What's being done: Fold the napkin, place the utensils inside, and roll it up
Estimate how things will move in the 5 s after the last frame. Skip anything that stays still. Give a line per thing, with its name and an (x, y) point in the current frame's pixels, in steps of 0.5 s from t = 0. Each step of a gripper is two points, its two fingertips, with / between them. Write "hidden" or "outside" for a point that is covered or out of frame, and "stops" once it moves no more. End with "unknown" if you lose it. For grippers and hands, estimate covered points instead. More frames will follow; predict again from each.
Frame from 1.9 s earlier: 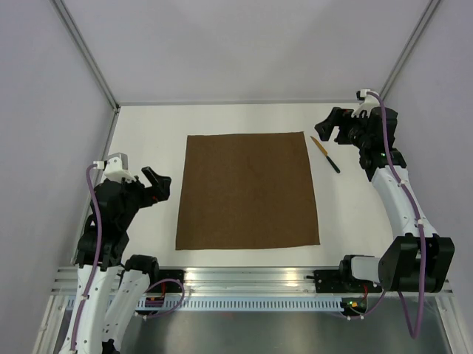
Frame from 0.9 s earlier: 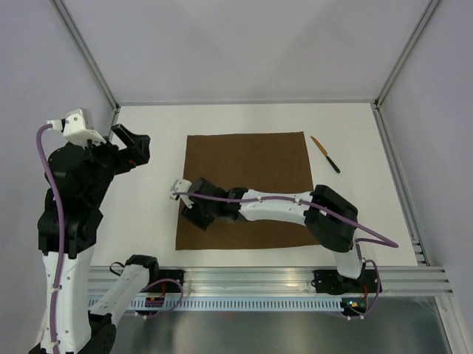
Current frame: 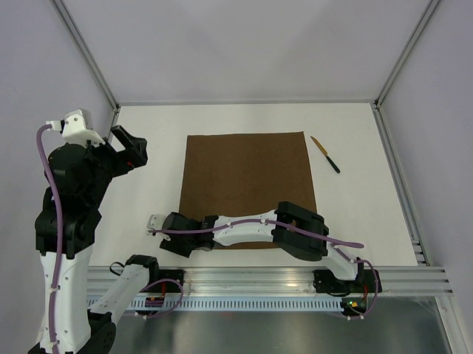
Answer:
brown cloth napkin: (248, 191) (248, 191) (249, 189) (250, 187) (260, 177) (265, 173) (268, 171) (270, 170) stops
robot's left gripper: (115, 148)/(144, 139) (115, 151)/(144, 142) (114, 151)/(144, 143) (118, 152)/(147, 144) (124, 152)/(152, 144) (126, 151)/(155, 143) (128, 151)/(156, 143) (130, 152)/(158, 144) stops
robot's right gripper: (179, 248)/(183, 234) (180, 245)/(181, 242) (181, 239)/(181, 239) (198, 195)/(198, 195) (237, 150)/(237, 150) (260, 137)/(260, 137) (271, 132)/(271, 132) (284, 130)/(284, 130) (292, 130)/(292, 130) (294, 130)/(294, 130) (296, 129)/(296, 129)

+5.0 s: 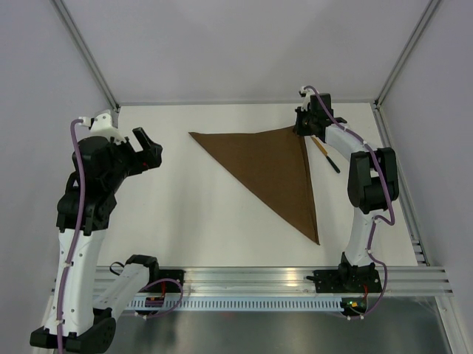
robot's left gripper: (132, 153)/(160, 146) (132, 153)/(160, 146) (133, 153)/(160, 147) (134, 154)/(161, 147) (134, 155)/(161, 148) (134, 155)/(161, 148) (136, 157)/(163, 150) (145, 161)/(171, 156) (149, 166)/(174, 162) stops
robot's right gripper: (296, 129)/(296, 129) (298, 128)/(298, 128) (298, 129)/(298, 129) (298, 129)/(298, 129) (299, 126)/(299, 126) (300, 125)/(300, 125) (299, 120)/(309, 120) (320, 140)/(331, 138) (325, 154)/(332, 151) (327, 161)/(331, 159) (330, 164)/(330, 164)

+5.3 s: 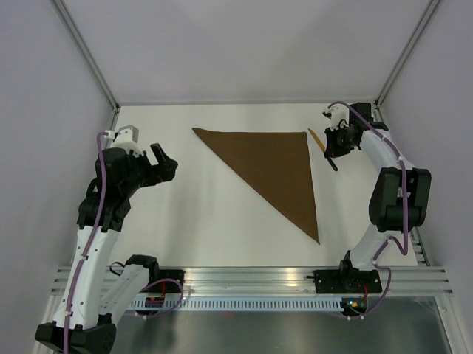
knife with gold blade and dark handle: (323, 150) (270, 166) (252, 171) (248, 174) (248, 175) stops
robot's left gripper: (151, 167)/(175, 162) (151, 167)/(175, 162) (151, 167)/(175, 162) (151, 167)/(176, 162) (151, 167)/(175, 162) (151, 167)/(175, 162) (151, 167)/(176, 162) (152, 167)/(176, 162) (171, 161)/(193, 160) (265, 203)/(283, 224) (304, 226)/(312, 250)
robot's right gripper: (327, 155)/(327, 155) (276, 171)/(276, 171) (256, 176)/(256, 176) (254, 178)/(254, 178) (253, 178)/(253, 178) (253, 179)/(253, 179) (254, 179)/(254, 179) (252, 181)/(255, 179) (254, 166)/(260, 163) (329, 139)/(335, 139) (331, 147)/(337, 147)

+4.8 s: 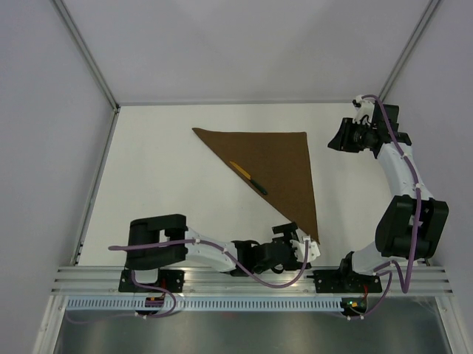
brown cloth napkin: (272, 169) (272, 169) (271, 168) (270, 166) (268, 163) (265, 160) (264, 158) stops
robot's left gripper: (295, 226)/(304, 251) (314, 229)/(320, 248) (318, 234)/(320, 243) (317, 235)/(317, 235) (297, 185)/(297, 185) (257, 168)/(257, 168) (242, 160)/(242, 160) (237, 155)/(237, 155) (230, 156)/(234, 155) (202, 146)/(212, 141) (197, 142)/(206, 137)

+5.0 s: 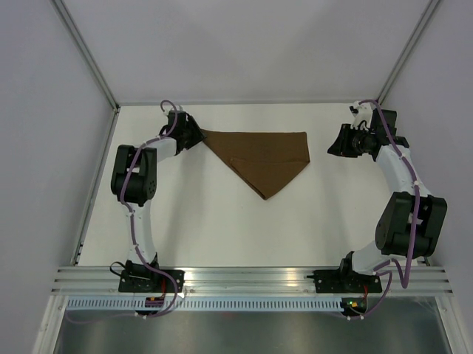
robot's left gripper: (198, 141)/(206, 136) (199, 135)/(201, 134) (193, 142)/(193, 142) (193, 141)/(193, 141) (244, 157)/(244, 157) (253, 170)/(253, 170) (263, 177)/(263, 177) (269, 187)/(269, 187) (270, 183)/(275, 191) (255, 159)/(266, 167) (219, 157)/(222, 157)
robot's right gripper: (330, 150)/(333, 151) (329, 151)/(333, 151) (327, 152)/(330, 152) (319, 156)/(322, 156) (315, 157)/(318, 157) (314, 157)/(317, 157) (314, 158)/(317, 158) (312, 159)/(315, 159) (312, 160)/(315, 160) (301, 169)/(303, 168) (293, 169)/(295, 168)

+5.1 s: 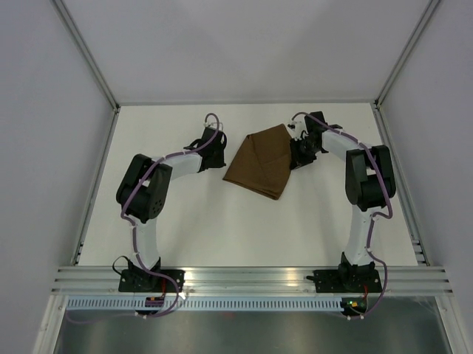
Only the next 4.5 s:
brown cloth napkin: (264, 162) (260, 158) (259, 159) (259, 159) (259, 159) (259, 159) (259, 159) (259, 161) (262, 173) (268, 189)
robot's left gripper: (220, 162)/(221, 162) (227, 169)/(228, 169) (219, 179)/(222, 179) (209, 151)/(219, 149) (197, 132)/(210, 130) (198, 136)/(210, 135) (202, 149)/(214, 149) (208, 167)/(218, 168) (225, 194)/(235, 199) (251, 207)/(261, 220)
robot's right gripper: (293, 168)/(295, 167) (289, 157)/(291, 157) (293, 161)/(297, 159) (278, 162)/(286, 148) (263, 192)/(264, 175) (262, 193)/(262, 180) (263, 190)/(262, 182) (262, 189)/(262, 186) (266, 199)/(266, 197) (276, 219)/(275, 218)

